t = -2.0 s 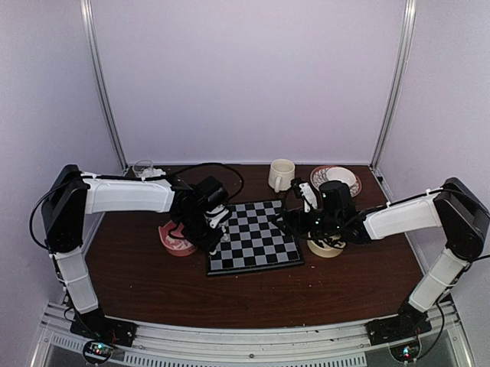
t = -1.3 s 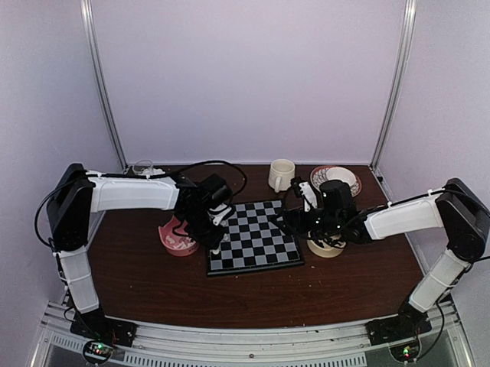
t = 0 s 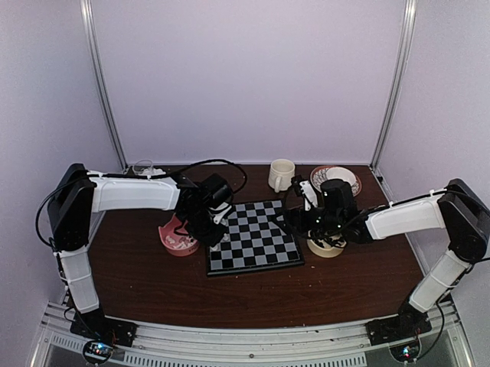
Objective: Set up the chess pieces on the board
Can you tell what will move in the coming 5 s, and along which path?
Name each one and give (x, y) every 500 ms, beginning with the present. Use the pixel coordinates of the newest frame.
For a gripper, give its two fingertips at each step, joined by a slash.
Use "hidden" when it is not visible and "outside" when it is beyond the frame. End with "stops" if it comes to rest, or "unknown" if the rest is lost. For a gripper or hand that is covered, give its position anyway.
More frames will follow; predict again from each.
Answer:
white chess piece: (188, 241) (188, 241) (188, 241) (188, 241) (188, 241) (188, 241) (188, 240) (193, 240) (210, 241) (226, 242) hidden
left gripper: (211, 247)/(217, 244) (211, 246)/(217, 243) (195, 236)/(201, 233) (179, 228)/(185, 225) (186, 240)/(193, 237) (188, 241)/(193, 238) (186, 240)/(191, 237) (190, 240)/(194, 237) (207, 242)/(210, 238) (225, 245)/(226, 239) (236, 246)/(237, 238)
right gripper: (279, 231)/(271, 220) (279, 231)/(271, 220) (279, 231)/(270, 220) (279, 231)/(269, 219) (279, 231)/(269, 219) (279, 231)/(269, 219) (278, 231)/(269, 221) (273, 233)/(266, 223) (260, 235)/(258, 226) (248, 236)/(250, 228) (238, 239)/(242, 231)

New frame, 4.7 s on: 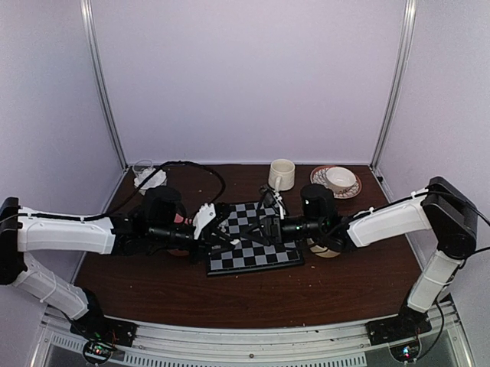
white chess piece: (234, 242) hidden hidden (244, 243) hidden hidden hidden (251, 258) hidden hidden hidden
left gripper: (233, 246)/(234, 240) (239, 245)/(241, 236) (241, 246)/(243, 233) (234, 247)/(236, 225) (200, 245)/(209, 225) (187, 242)/(196, 224) (199, 244)/(209, 228) (216, 247)/(227, 234) (234, 260)/(245, 247) (243, 266)/(255, 254) (246, 265)/(256, 255)
right gripper: (242, 237)/(246, 229) (234, 241)/(238, 232) (232, 241)/(235, 235) (242, 242)/(243, 237) (251, 252)/(249, 247) (252, 259)/(250, 255) (254, 260)/(251, 251) (259, 257)/(254, 244) (284, 240)/(277, 226) (295, 232)/(287, 217) (294, 232)/(286, 217)

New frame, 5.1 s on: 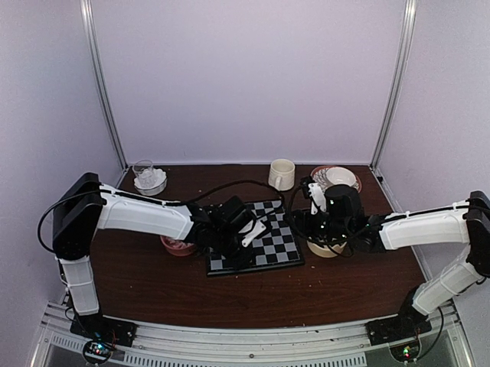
left gripper: (247, 265)/(256, 255) (248, 263)/(254, 257) (249, 261)/(253, 257) (245, 260)/(250, 256) (226, 253)/(230, 250) (200, 223)/(205, 219) (199, 220)/(204, 216) (199, 220)/(204, 216) (200, 221)/(205, 217) (203, 219)/(207, 216) (205, 219)/(210, 215)

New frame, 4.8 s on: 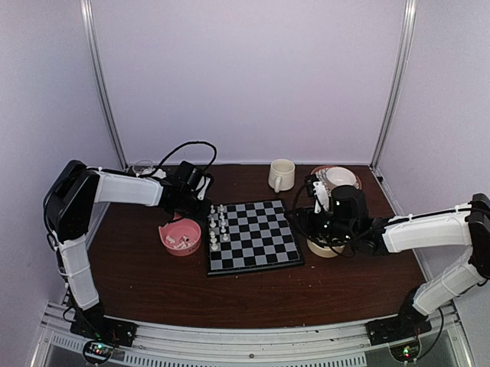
left gripper: (204, 219)/(209, 215) (206, 219)/(211, 215) (208, 219)/(213, 215) (208, 219)/(214, 214) (206, 216)/(212, 211) (198, 209)/(205, 204) (191, 228)/(198, 223) (185, 245)/(191, 240) (180, 242)/(187, 237) stops

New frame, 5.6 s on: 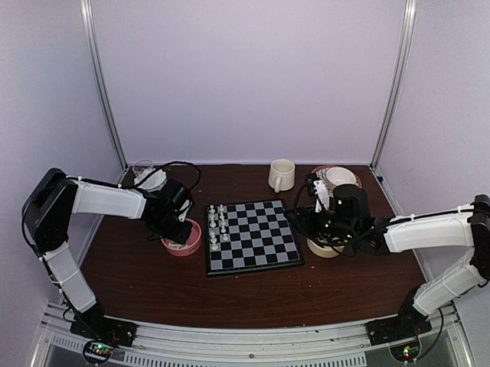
left gripper: (182, 244)/(187, 241) (182, 243)/(186, 240) (180, 240)/(184, 237) (193, 233)/(196, 230) (219, 219)/(222, 215) (242, 229)/(244, 226) (246, 234)/(248, 230) (247, 236)/(249, 232) (247, 238)/(250, 234) (248, 243)/(251, 239) (252, 235)/(255, 231)
right gripper: (293, 229)/(284, 213) (293, 229)/(284, 213) (293, 229)/(284, 213) (293, 229)/(283, 214) (292, 229)/(282, 215) (294, 231)/(281, 212) (291, 232)/(278, 215) (287, 234)/(275, 218) (283, 236)/(273, 222) (278, 243)/(266, 230) (270, 257)/(259, 243)

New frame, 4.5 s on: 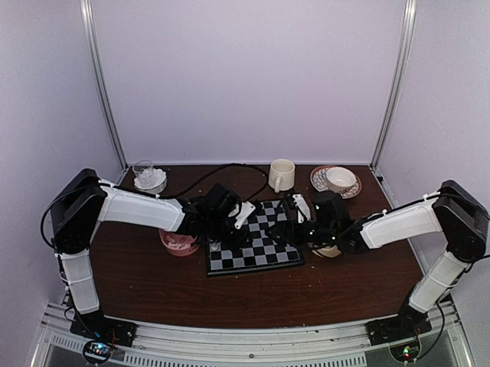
left gripper: (248, 243)/(251, 239) (253, 234)/(255, 230) (254, 231)/(255, 227) (256, 229)/(257, 225) (261, 228)/(262, 224) (259, 232)/(261, 228) (257, 236)/(258, 232) (257, 236)/(259, 231) (257, 238)/(259, 227) (250, 223)/(254, 215) (231, 217)/(238, 209)
right gripper: (277, 243)/(266, 231) (270, 258)/(259, 244) (268, 257)/(256, 243) (266, 256)/(255, 242) (266, 255)/(255, 240) (267, 255)/(257, 239) (265, 252)/(257, 237) (260, 244)/(255, 234) (258, 238)/(256, 233) (265, 237)/(264, 232) (253, 236)/(256, 231)

